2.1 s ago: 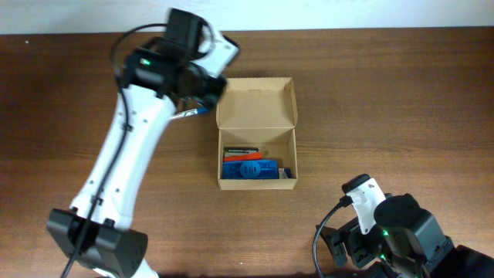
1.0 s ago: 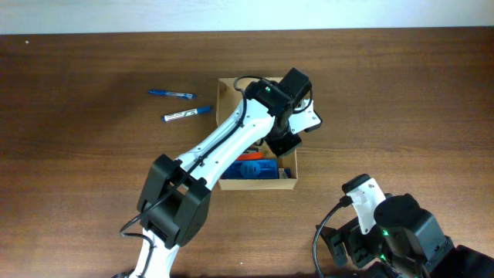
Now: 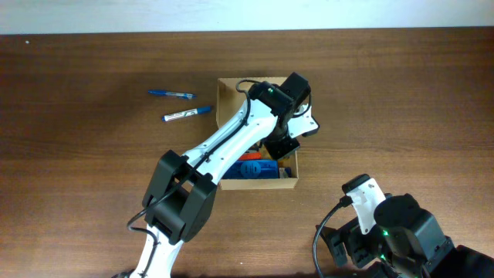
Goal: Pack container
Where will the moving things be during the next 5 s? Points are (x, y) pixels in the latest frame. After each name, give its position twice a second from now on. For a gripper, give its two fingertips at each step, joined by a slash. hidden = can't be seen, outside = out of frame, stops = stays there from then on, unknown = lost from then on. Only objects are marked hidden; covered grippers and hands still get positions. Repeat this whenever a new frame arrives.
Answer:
white marker with blue cap: (186, 114) (186, 114) (186, 114) (186, 114) (186, 114) (186, 114) (186, 115) (188, 114) (193, 99) (198, 83) (230, 109)
left gripper: (274, 141)/(284, 158) (254, 118)/(264, 137) (186, 89)/(195, 107) (177, 100)/(183, 116) (176, 107)/(180, 122) (180, 109)/(183, 124) (181, 112)/(184, 122) (183, 112)/(185, 118) (187, 97)/(189, 104) (191, 82)/(194, 89) (223, 107)/(226, 115)

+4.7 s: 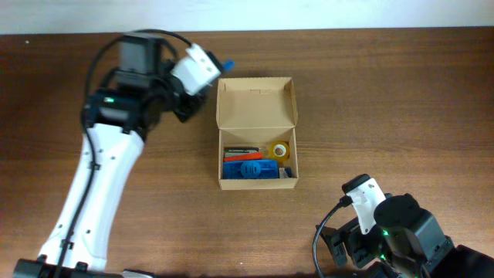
white marker with blue cap: (200, 76) (250, 130) (262, 147) (262, 147) (260, 156) (263, 159) (263, 166) stops
left gripper: (192, 76)/(195, 83) (244, 128)/(246, 136) (255, 144)/(257, 151) (255, 144)/(257, 151) (254, 153)/(255, 160) (257, 156)/(257, 163) (259, 160)/(258, 168) (261, 159)/(258, 171) (246, 133)/(244, 147) (219, 107)/(218, 122) (189, 83)/(190, 100)

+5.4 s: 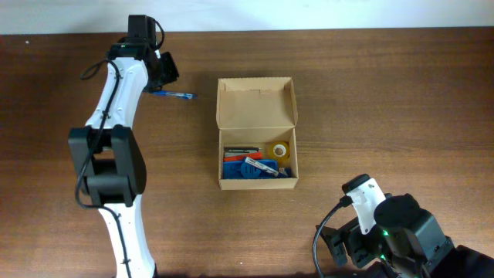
blue ballpoint pen: (172, 94) (172, 94) (172, 94) (172, 94) (172, 91) (173, 88) (172, 90) (171, 95) (164, 99) (165, 75) (215, 72)
left gripper: (165, 63)/(167, 82) (172, 72)/(161, 101) (176, 78)/(158, 115) (174, 80)/(161, 117) (173, 81)/(164, 115) (172, 82)/(164, 110) (170, 85)/(165, 103) (168, 90)/(165, 99) (164, 95)/(161, 101) (168, 71)/(162, 75) (219, 70)/(212, 70)

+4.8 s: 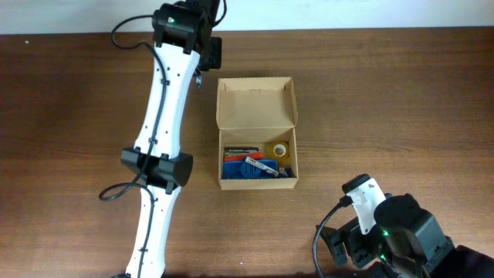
blue ballpoint pen: (197, 63) (242, 86) (252, 120) (259, 148) hidden hidden (253, 164) stops
left gripper: (201, 60)/(194, 62) (247, 86)/(240, 83) (252, 119)/(251, 122) (255, 146)/(258, 152) (254, 154)/(256, 164) (251, 153)/(252, 166) (225, 116)/(226, 130) (173, 86)/(168, 102) (190, 86)/(187, 95) (194, 89)/(193, 95) (213, 90)/(212, 96)
right gripper: (316, 225)/(340, 266) (320, 231)/(343, 270) (320, 231)/(343, 270) (320, 231)/(343, 270) (320, 231)/(343, 270) (320, 231)/(343, 270) (320, 231)/(343, 270) (316, 216)/(336, 254) (305, 152)/(314, 180) (319, 110)/(318, 123) (298, 106)/(299, 115)

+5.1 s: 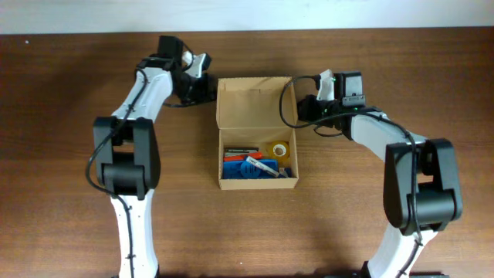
cardboard box with lid: (257, 134) (254, 127) (254, 134) (253, 140) (252, 153) stops
left gripper: (218, 91)/(218, 97) (220, 81)/(218, 87) (223, 87)/(220, 93) (225, 93)/(221, 99) (221, 114)/(219, 118) (224, 124)/(222, 128) (224, 132)/(222, 136) (224, 136)/(221, 140) (223, 140)/(221, 145) (214, 141)/(211, 148) (173, 161)/(202, 196)
right gripper: (295, 106)/(296, 114) (296, 89)/(296, 99) (295, 94)/(295, 104) (293, 99)/(294, 110) (281, 106)/(281, 112) (286, 104)/(286, 109) (287, 142)/(287, 147) (289, 148)/(289, 152) (290, 153)/(291, 158) (300, 160)/(304, 168) (311, 195)/(329, 225)

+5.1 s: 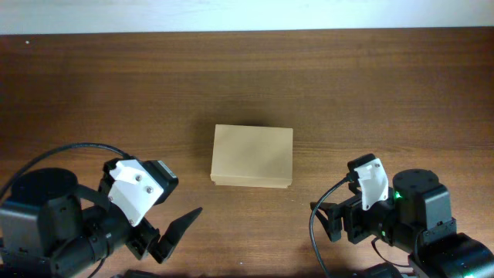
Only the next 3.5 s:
left gripper: (164, 167)/(202, 208) (147, 171)/(191, 214) (147, 176)/(191, 201) (148, 179)/(191, 189) (152, 177)/(194, 186) stops
right gripper: (311, 203)/(332, 238) (311, 203)/(332, 238) (311, 203)/(332, 238) (311, 203)/(332, 238) (312, 203)/(333, 238) (315, 204)/(335, 240) (318, 216)/(332, 253) (310, 220)/(323, 253)

